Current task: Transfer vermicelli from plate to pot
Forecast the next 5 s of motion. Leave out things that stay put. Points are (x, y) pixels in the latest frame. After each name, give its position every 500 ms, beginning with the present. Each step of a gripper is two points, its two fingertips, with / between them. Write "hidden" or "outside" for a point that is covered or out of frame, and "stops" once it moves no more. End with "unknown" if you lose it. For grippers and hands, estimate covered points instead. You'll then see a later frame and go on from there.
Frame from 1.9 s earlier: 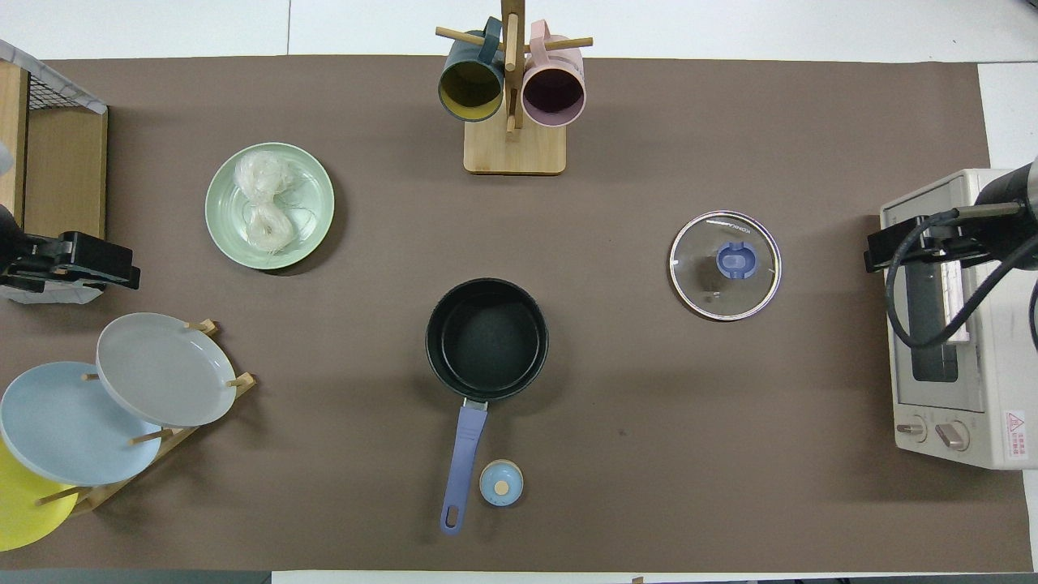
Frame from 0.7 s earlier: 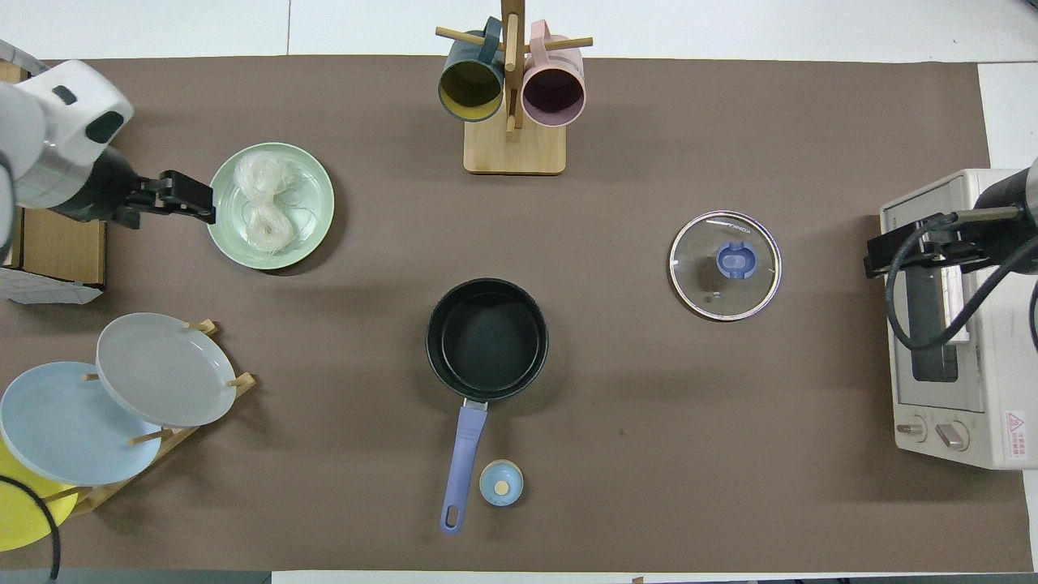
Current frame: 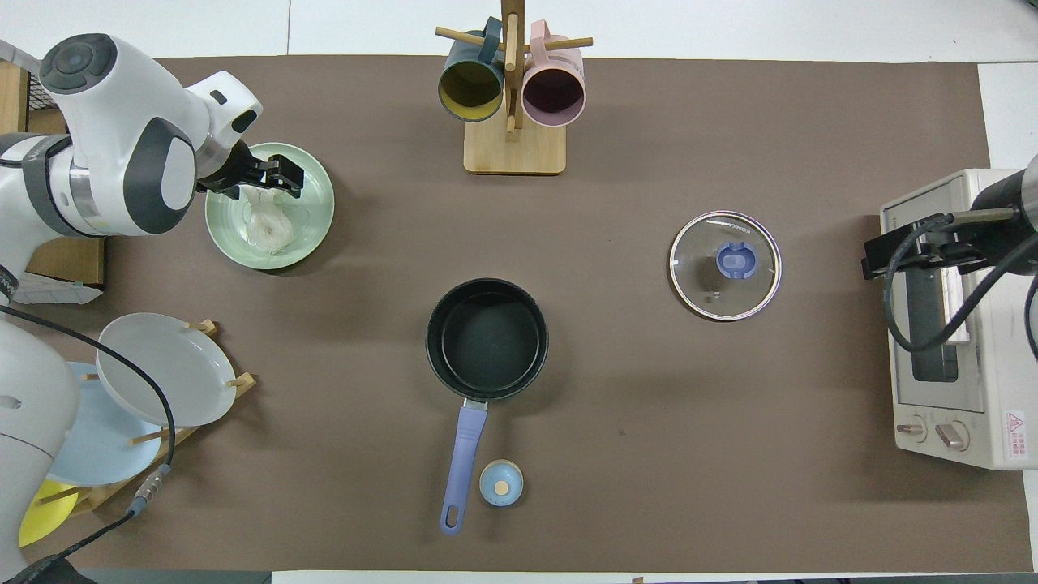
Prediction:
white vermicelli bundle: (266, 201) (266, 201) (259, 196) (253, 192) (336, 253) (422, 318) (474, 353) (481, 342) stops
glass lid with blue knob: (725, 266) (725, 266) (725, 266) (725, 266) (725, 266) (725, 266) (725, 266) (725, 266) (723, 266) (722, 267) (701, 263)
robot's left gripper: (292, 188)/(235, 191) (291, 195)/(235, 197) (283, 204)/(255, 206) (266, 194)/(249, 195) (292, 226)/(270, 230) (451, 328)/(430, 332) (479, 346)/(460, 349) (489, 327)/(472, 330) (494, 323)/(470, 327) (472, 316)/(403, 327) (269, 273)/(192, 279)
robot's right gripper: (958, 262)/(869, 268) (938, 260)/(850, 267) (877, 244)/(797, 253) (823, 234)/(753, 243) (788, 241)/(725, 248) (760, 247)/(702, 252) (755, 251)/(698, 256) (755, 252)/(702, 258) (749, 254)/(709, 259) (747, 258)/(708, 263) (740, 244)/(697, 251)

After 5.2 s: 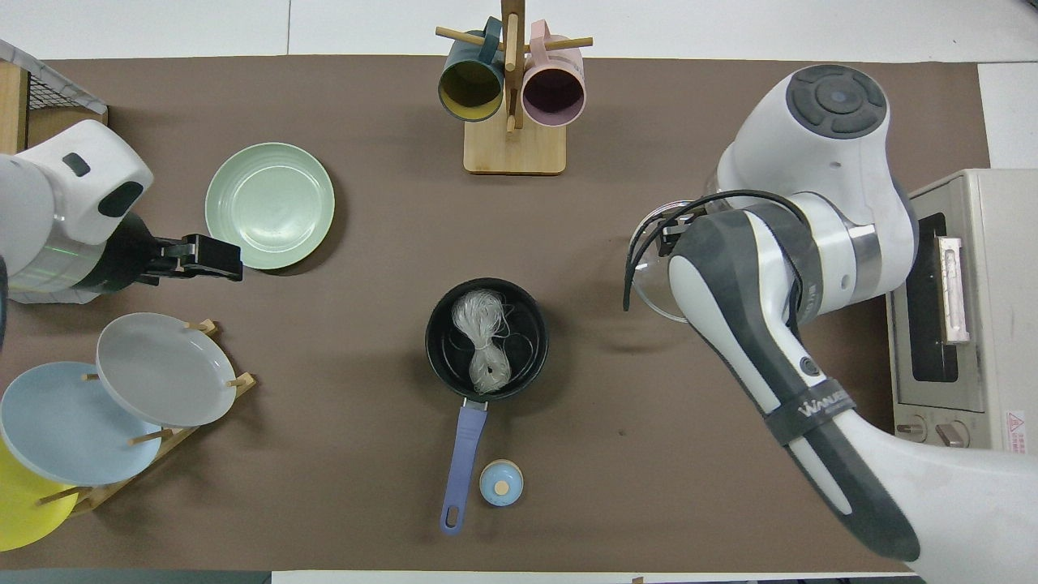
glass lid with blue knob: (693, 261) (573, 297) hidden hidden hidden hidden hidden hidden (488, 337) stops
robot's left gripper: (231, 267)/(153, 273) (185, 266)/(100, 271) (175, 279)/(88, 283) stops
robot's right gripper: (718, 247)/(673, 253) (601, 293)/(552, 290) (531, 324)/(484, 318) (498, 338)/(453, 333) (502, 334)/(458, 330) (509, 333)/(465, 327) (511, 333)/(468, 328) (510, 335)/(467, 328) (509, 337)/(466, 328) (510, 338)/(467, 328) (520, 342)/(462, 329)

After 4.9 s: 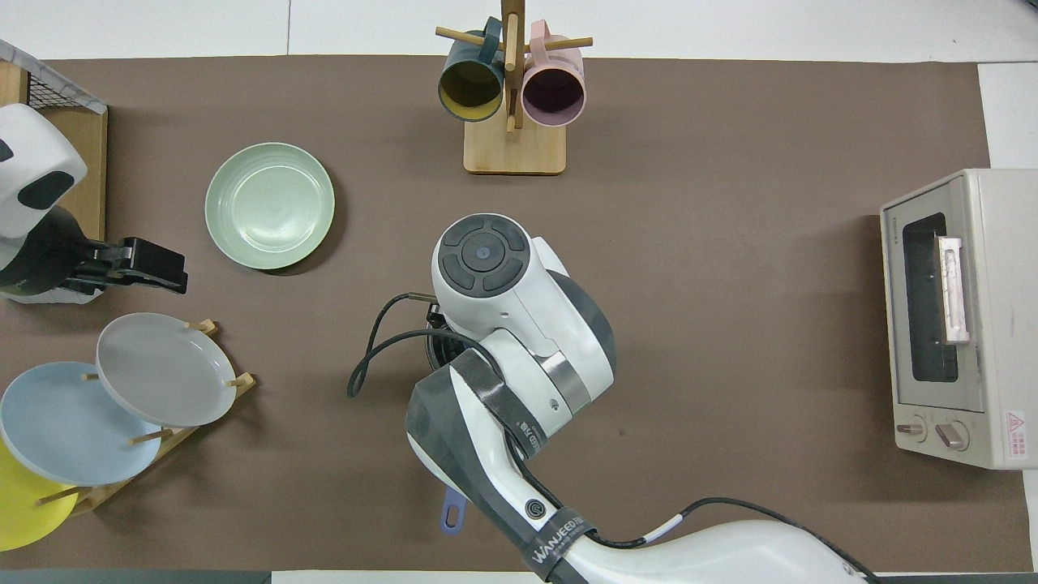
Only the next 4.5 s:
robot's right gripper: (515, 340)/(466, 330) (520, 335)/(457, 322) (611, 279)/(539, 269) (787, 265)/(703, 253) (928, 273)/(839, 275) (974, 271)/(885, 272) (991, 271)/(900, 270) (998, 274)/(906, 273) (997, 275)/(905, 274) (1010, 276)/(918, 273)

